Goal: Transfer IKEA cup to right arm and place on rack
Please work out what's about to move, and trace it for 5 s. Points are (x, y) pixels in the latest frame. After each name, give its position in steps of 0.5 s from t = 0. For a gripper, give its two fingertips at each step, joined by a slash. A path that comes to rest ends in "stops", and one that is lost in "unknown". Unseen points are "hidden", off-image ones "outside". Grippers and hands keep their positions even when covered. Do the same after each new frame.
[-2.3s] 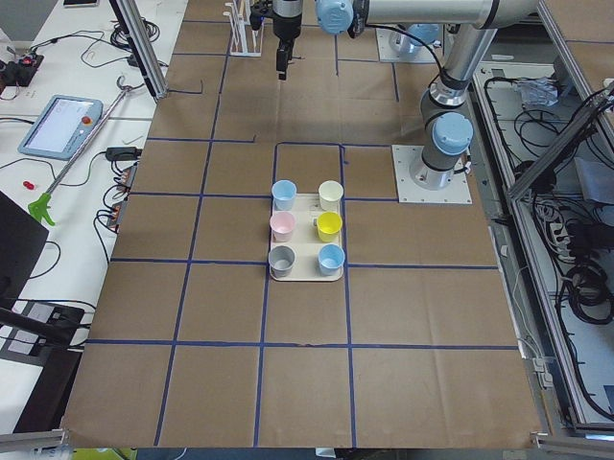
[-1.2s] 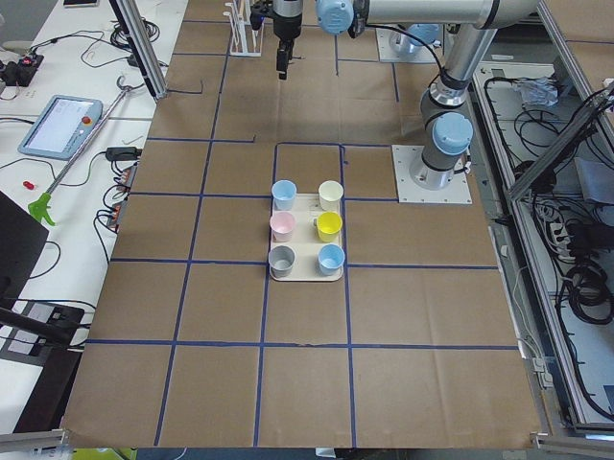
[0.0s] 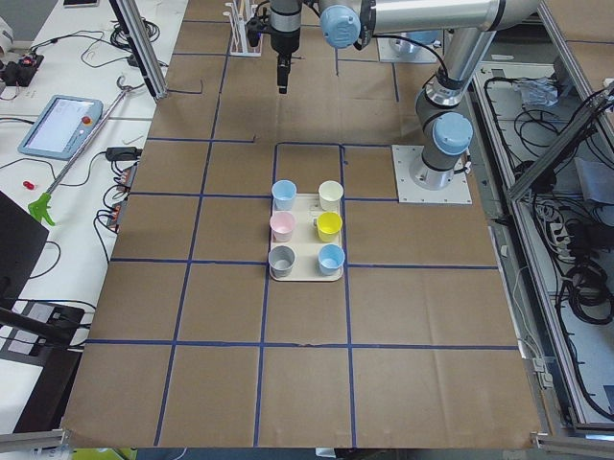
light blue cup: (284, 195) (284, 195) (284, 195) (284, 195) (284, 195) (284, 195) (284, 195) (281, 193) (278, 189) (273, 183) (259, 159)
robot's left gripper: (283, 94)/(286, 74) (277, 121)/(279, 100) (267, 148)/(269, 125) (265, 167)/(267, 144) (280, 184)/(280, 162) (289, 190)/(289, 169) (289, 192)/(289, 171) (288, 193)/(289, 178) (287, 188)/(287, 187) (276, 173)/(276, 172) (265, 145)/(265, 145)
robot's right gripper: outside outside outside (290, 5)/outside (282, 6)/(291, 4) (279, 8)/(289, 12) (277, 2)/(290, 15) (283, 1)/(293, 18) outside/(294, 16) outside/(293, 12) outside/(291, 9)

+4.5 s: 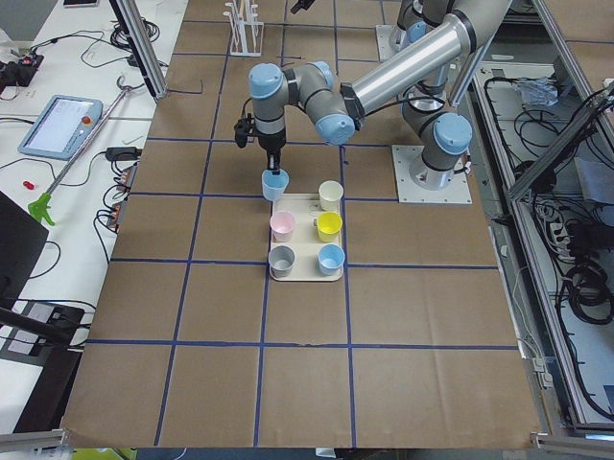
light blue cup: (274, 185) (260, 161) (245, 129) (229, 79) (232, 50) (251, 38) (264, 34) stops
robot's left gripper: (277, 175)/(277, 174) (266, 147)/(266, 147) (243, 118)/(243, 118) (227, 66)/(227, 66) (241, 42)/(242, 41) (266, 36)/(266, 35) (278, 32)/(278, 32) stops
robot's right gripper: outside/(294, 13) outside/(291, 10) outside/(291, 9) outside/(289, 8) outside/(290, 11) outside/(291, 13) outside/(291, 21) (272, 4)/(285, 25) (267, 10)/(281, 31) (261, 18)/(274, 38) (255, 21)/(269, 41)

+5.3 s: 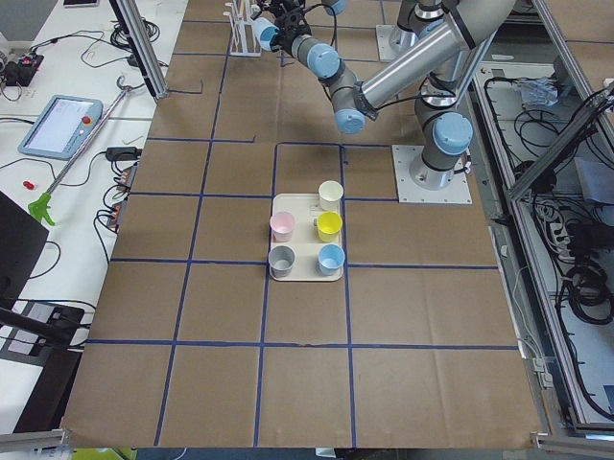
light blue cup: (265, 34) (265, 34) (265, 34) (266, 33) (266, 33) (260, 27) (249, 15) (241, 3) hidden (222, 0) (222, 1)
robot's left gripper: (278, 32)/(279, 31) (278, 32)/(279, 31) (278, 31)/(278, 31) (274, 33)/(279, 30) (266, 38)/(289, 26) (256, 49)/(278, 35) (241, 74)/(260, 58) (227, 97)/(241, 78) (247, 92)/(254, 73) (278, 80)/(278, 60) (289, 78)/(289, 59)
robot's right gripper: (254, 21)/(268, 41) (254, 24)/(266, 41) (255, 27)/(265, 41) (255, 26)/(265, 41) (255, 26)/(265, 40) (248, 20)/(258, 35) (239, 6)/(246, 17) outside outside outside outside

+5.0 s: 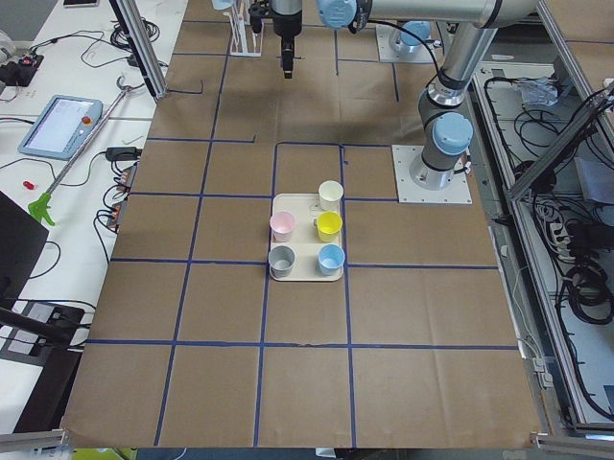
light blue cup: (222, 1) (224, 4) (227, 9) (227, 14) (227, 18) stops
cream cup: (330, 195) (330, 195) (330, 195) (330, 195) (330, 195) (330, 196) (330, 196) (330, 196) (327, 196) (309, 180) (282, 155)
robot's left gripper: (289, 79)/(290, 59) (312, 112)/(312, 90) (328, 152)/(328, 129) (324, 166)/(326, 144) (316, 182)/(319, 160) (320, 190)/(323, 169) (332, 196)/(332, 174) (332, 193)/(333, 180) (331, 188)/(331, 187) (319, 179)/(319, 178) (294, 150)/(294, 149)
robot's right gripper: outside outside (220, 4)/outside (220, 4)/outside (219, 1)/outside outside outside outside outside/(274, 5) outside/(279, 1) outside/(278, 3)

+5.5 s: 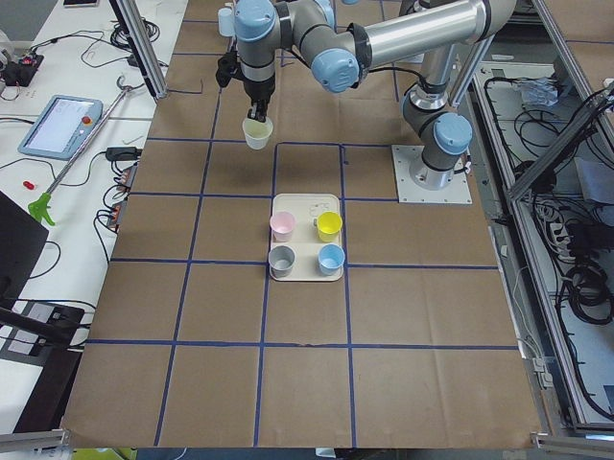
cream cup: (257, 132) (248, 100) (240, 67) (234, 38) (246, 36) (258, 34) (264, 33) stops
robot's left gripper: (262, 121)/(262, 120) (239, 78)/(239, 77) (231, 50)/(231, 50) (246, 33)/(246, 33) (263, 34)/(263, 34) (274, 32)/(275, 32) stops
robot's right gripper: outside/(278, 3) outside/(278, 3) outside/(278, 4) outside/(278, 4) outside/(279, 6) outside/(284, 17) outside/(287, 22) (274, 9)/(288, 32) (266, 12)/(281, 34) (257, 14)/(272, 37) (254, 17)/(269, 39)

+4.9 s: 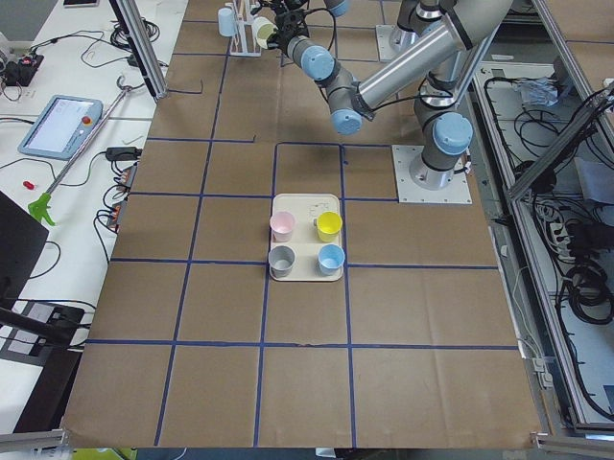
robot's left gripper: (277, 31)/(277, 31) (277, 31)/(278, 31) (277, 31)/(277, 31) (277, 31)/(278, 31) (277, 31)/(277, 31) (273, 31)/(280, 29) (267, 33)/(286, 26) (256, 45)/(280, 34) (240, 63)/(262, 49) (218, 72)/(237, 55) (234, 70)/(248, 51)
robot's right gripper: (254, 17)/(269, 39) (254, 18)/(269, 40) (255, 19)/(269, 41) (255, 22)/(268, 41) (255, 25)/(266, 40) (256, 25)/(267, 41) (256, 25)/(267, 40) (251, 20)/(262, 36) outside/(247, 14) outside outside

